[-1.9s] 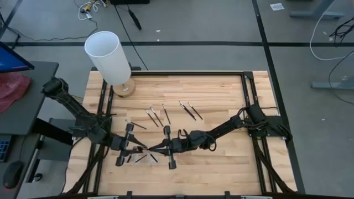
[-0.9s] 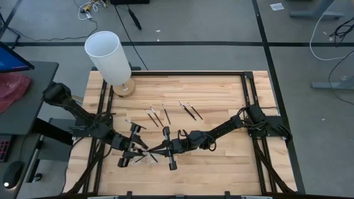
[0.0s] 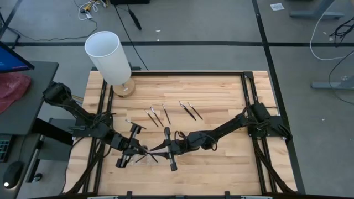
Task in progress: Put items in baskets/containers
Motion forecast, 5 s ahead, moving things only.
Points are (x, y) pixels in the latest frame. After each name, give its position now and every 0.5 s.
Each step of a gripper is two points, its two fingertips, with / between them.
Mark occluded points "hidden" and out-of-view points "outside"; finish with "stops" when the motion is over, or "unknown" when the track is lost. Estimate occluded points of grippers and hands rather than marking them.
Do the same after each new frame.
black makeup brush with tapered head: (148, 153) (150, 152) (152, 151) (152, 151) (153, 150) (155, 152) stops
robot's left gripper: (146, 154)/(145, 155) (148, 153)/(148, 153) (154, 150)/(154, 151) (155, 148)/(155, 149) (156, 146)/(156, 147) (155, 146)/(154, 151) (146, 139)/(144, 144) (136, 124)/(135, 126) (137, 124)/(137, 127) stops
robot's right gripper: (150, 153)/(150, 150) (159, 155)/(159, 150) (158, 152)/(158, 147) (158, 152)/(158, 147) (158, 152)/(158, 147) (158, 152)/(158, 147) (158, 145)/(158, 141) (168, 115)/(170, 113) (164, 113)/(168, 110) (169, 115)/(171, 113) (173, 117)/(173, 117)

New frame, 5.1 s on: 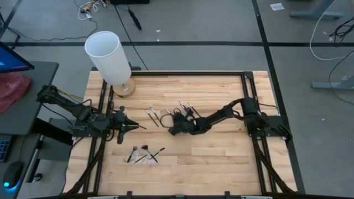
thin black makeup brush: (172, 116) (163, 129) (154, 142) (154, 144) (154, 144) (149, 149) (143, 154) (135, 157) stops
robot's left gripper: (139, 124)/(139, 127) (143, 129)/(143, 132) (149, 140)/(148, 143) (152, 137)/(150, 147) (153, 142)/(152, 148) (152, 147)/(152, 148) (140, 158)/(140, 159) (126, 157)/(126, 157) (131, 155)/(130, 156) (132, 150)/(132, 152) (131, 149)/(129, 156)
robot's right gripper: (173, 118)/(174, 118) (159, 127)/(159, 127) (156, 143)/(156, 143) (156, 145)/(156, 145) (156, 145)/(156, 145) (155, 146)/(155, 145) (157, 147)/(158, 142) (157, 147)/(157, 142) (157, 145)/(157, 141) (156, 144)/(157, 140) (156, 142)/(156, 138)

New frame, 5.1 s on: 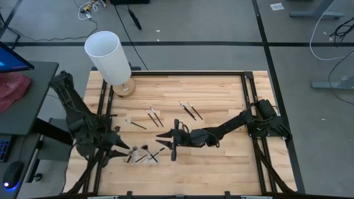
thin black makeup brush: (157, 117) (157, 117) (157, 117) (158, 117) (155, 121) (149, 132) (143, 144) (139, 151) (139, 154) (137, 155) (130, 152)
robot's left gripper: (130, 149)/(128, 155) (130, 122)/(131, 126) (131, 118)/(132, 122) (131, 118)/(132, 122) (131, 119)/(132, 122) (132, 123)/(133, 127) (140, 131)/(141, 137) (145, 141)/(144, 151) (144, 151)/(141, 160) (137, 159)/(137, 160) (128, 154)/(128, 154)
robot's right gripper: (156, 140)/(156, 136) (162, 118)/(164, 115) (156, 118)/(159, 113) (162, 117)/(164, 115) (167, 121)/(167, 120) (159, 124)/(159, 124) (143, 143)/(144, 142) (144, 153)/(144, 152) (144, 153)/(144, 153) (144, 154)/(144, 154) (147, 149)/(147, 144)

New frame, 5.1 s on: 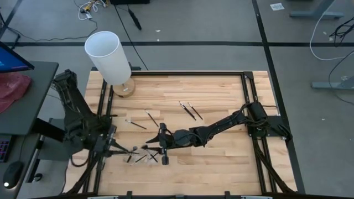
thin black makeup brush: (129, 152) (132, 150) (135, 150) stops
thin black makeup brush: (195, 111) (195, 111) (195, 111) (195, 111) (195, 111) (195, 111) (195, 111) (199, 111) (185, 122) (166, 136) (148, 150)
robot's left gripper: (128, 152)/(128, 153) (134, 148)/(134, 150) (137, 147)/(136, 150) (132, 143)/(130, 150) (128, 134)/(127, 141) (128, 131)/(127, 138) (128, 130)/(127, 137) (128, 130)/(127, 137) (129, 127)/(129, 134) (139, 138)/(139, 145) (144, 146)/(143, 154)
robot's right gripper: (146, 149)/(146, 144) (145, 148)/(145, 143) (145, 148)/(145, 143) (148, 147)/(148, 142) (168, 129)/(170, 125) (188, 108)/(190, 106) (193, 109)/(195, 107) (200, 109)/(200, 109) (185, 109)/(185, 109) (157, 136)/(157, 136) (146, 152)/(146, 152)

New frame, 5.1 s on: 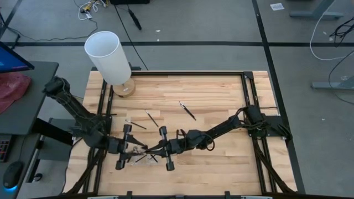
thin black makeup brush: (144, 153) (144, 153) (145, 151) (147, 149) (148, 148) (150, 146) (149, 148) (148, 151) (146, 155) (144, 157) (142, 158)
robot's left gripper: (145, 147)/(143, 155) (147, 152)/(145, 158) (143, 151)/(143, 152) (146, 146)/(146, 147) (149, 146)/(148, 147) (150, 144)/(150, 146) (150, 144)/(150, 146) (144, 143)/(142, 150) (133, 140)/(131, 148) (135, 138)/(133, 146) (135, 138)/(133, 146)
robot's right gripper: (146, 153)/(146, 152) (146, 152)/(146, 151) (145, 148)/(145, 146) (148, 143)/(149, 135) (153, 152)/(153, 145) (147, 150)/(147, 142) (146, 148)/(146, 146) (145, 151)/(145, 151) (146, 154)/(146, 153) (147, 152)/(147, 150) (147, 153)/(148, 146)

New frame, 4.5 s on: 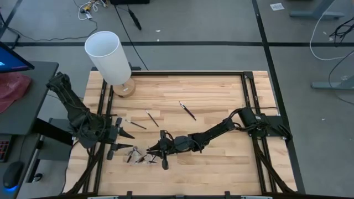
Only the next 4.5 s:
thin black makeup brush: (152, 118) (152, 118) (152, 118) (152, 118) (152, 118) (153, 118) (155, 119) (158, 121) (154, 129) (145, 139)
robot's left gripper: (135, 138)/(133, 146) (135, 138)/(133, 146) (135, 138)/(133, 146) (135, 137)/(134, 144) (135, 136)/(134, 144) (135, 136)/(134, 143) (135, 136)/(134, 143) (135, 135)/(134, 143) (141, 134)/(141, 141) (142, 133)/(140, 141)
robot's right gripper: (147, 152)/(147, 150) (148, 152)/(148, 145) (158, 137)/(159, 130) (161, 116)/(163, 113) (151, 123)/(155, 117) (158, 120)/(160, 117) (162, 121)/(162, 121) (167, 125)/(167, 125) (159, 131)/(159, 131) (149, 143)/(149, 143)

